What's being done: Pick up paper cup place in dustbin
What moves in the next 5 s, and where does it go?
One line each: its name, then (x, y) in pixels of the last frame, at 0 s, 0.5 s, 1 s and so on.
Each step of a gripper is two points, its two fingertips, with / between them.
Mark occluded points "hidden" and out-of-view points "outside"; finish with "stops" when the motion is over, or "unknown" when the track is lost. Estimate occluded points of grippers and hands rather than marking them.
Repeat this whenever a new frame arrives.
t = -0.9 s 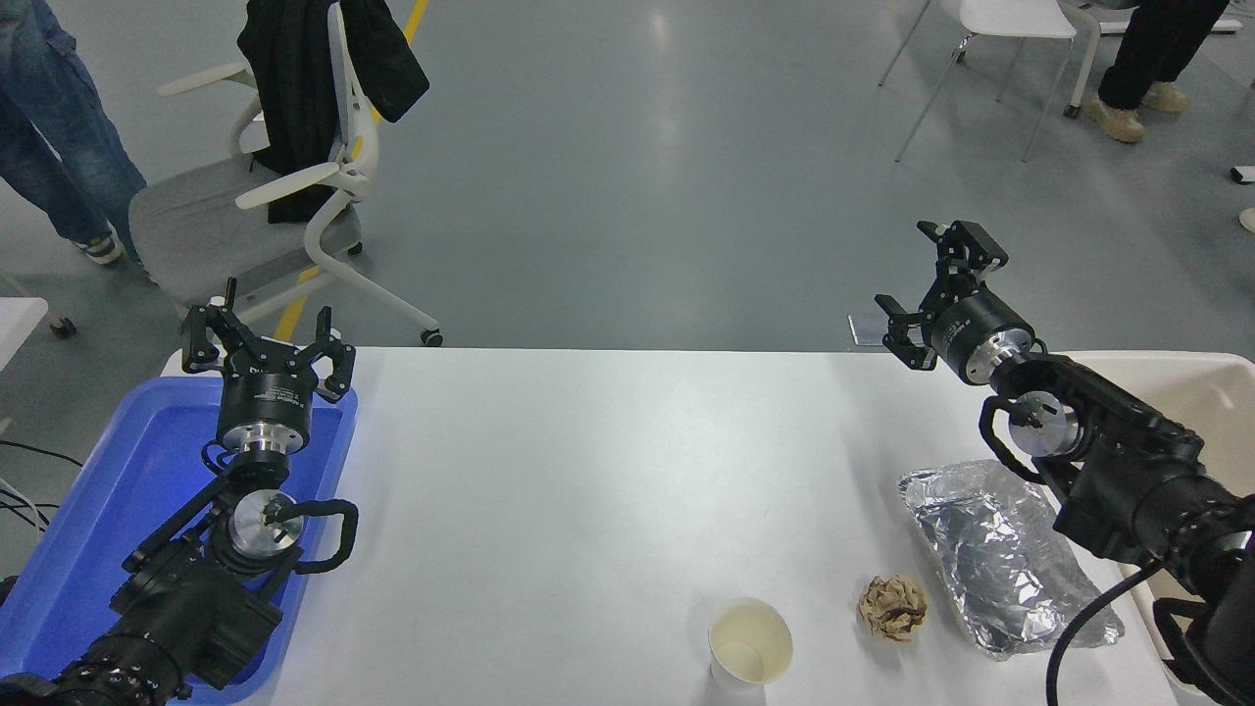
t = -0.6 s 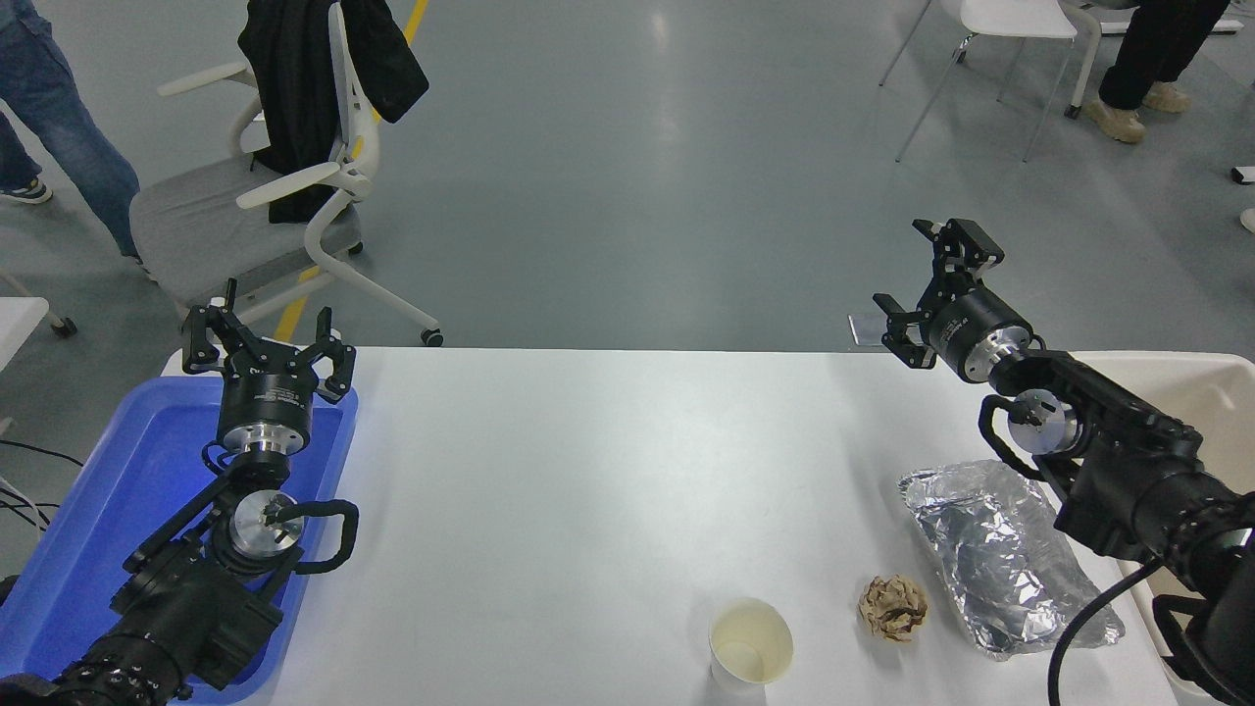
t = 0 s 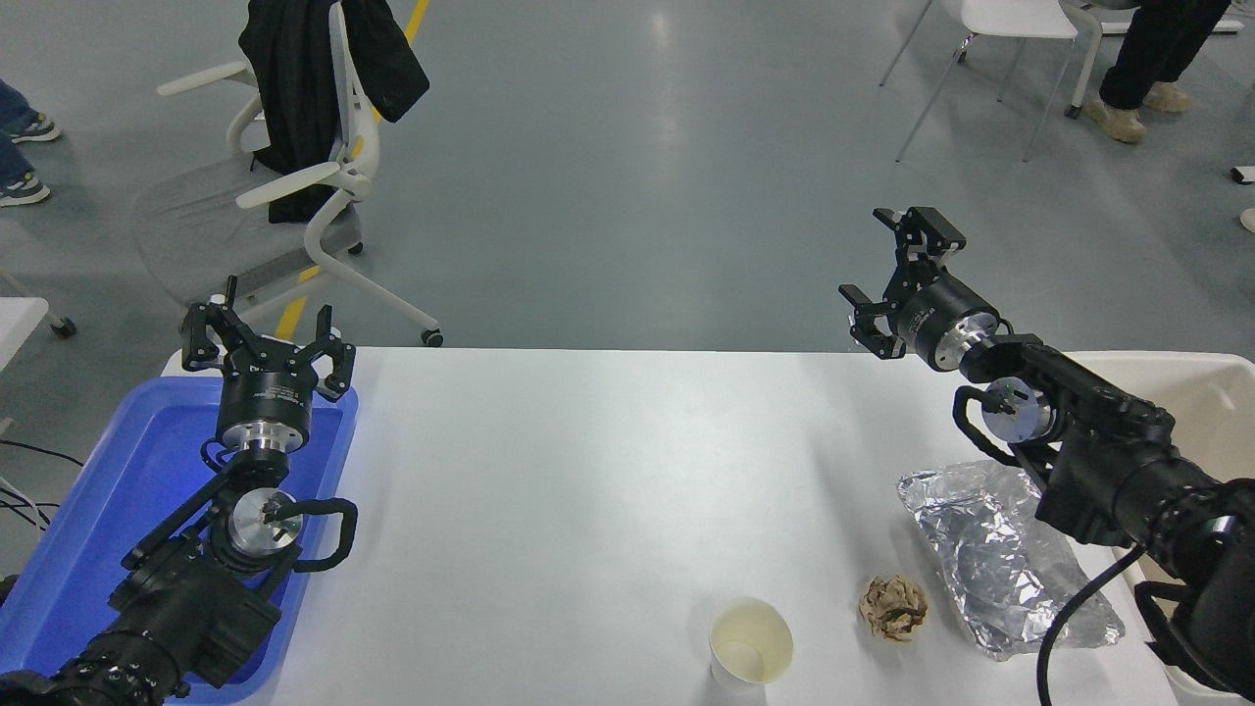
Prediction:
robot's right gripper: (871, 215)/(842, 286) (820, 193)/(831, 263) (777, 261)/(838, 290) (788, 377)/(867, 367) (827, 425)/(927, 418) (796, 476)/(899, 483) (798, 557)/(893, 555) (767, 619)/(855, 616) (737, 643)/(818, 641) (761, 662)/(773, 662) (774, 658)/(774, 658)

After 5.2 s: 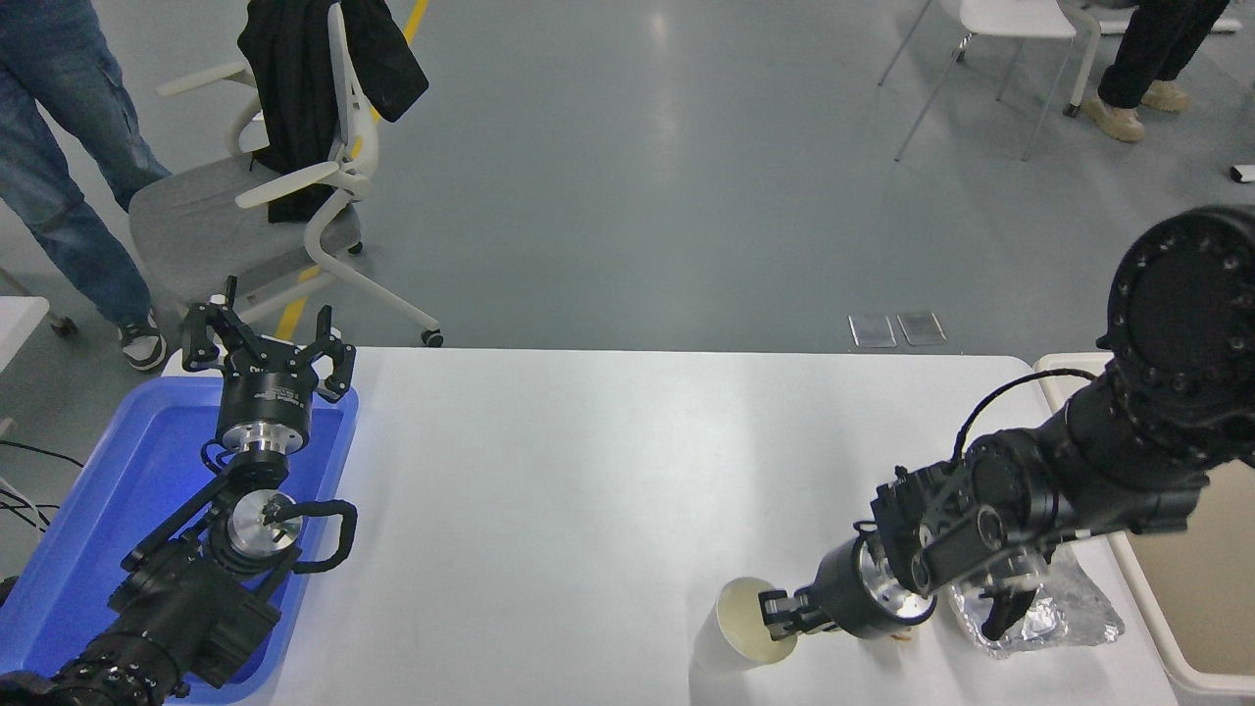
white paper cup: (749, 624) (796, 536) (874, 386) (973, 368) (1114, 375) (1205, 387) (1237, 404) (1247, 425) (1197, 502) hidden hidden
robot's right gripper: (779, 637)/(779, 637) (851, 488)/(851, 488) (919, 385)/(919, 385) (1046, 365)/(1046, 365) (1166, 378)/(1166, 378) outside outside outside (1234, 464)/outside (1191, 439)/outside (1067, 326)/(1144, 360)

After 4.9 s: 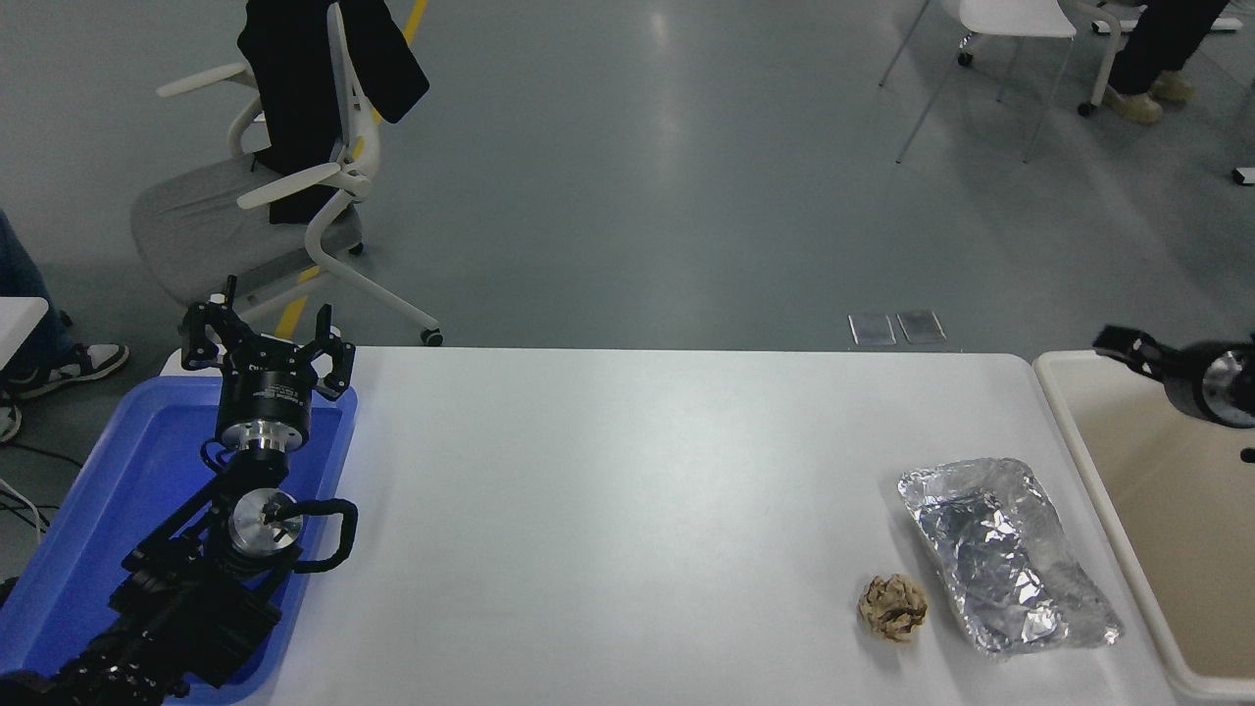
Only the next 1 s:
robot's right gripper: (1104, 346)/(1180, 388) (930, 297)/(1012, 301) (846, 358)/(938, 351)

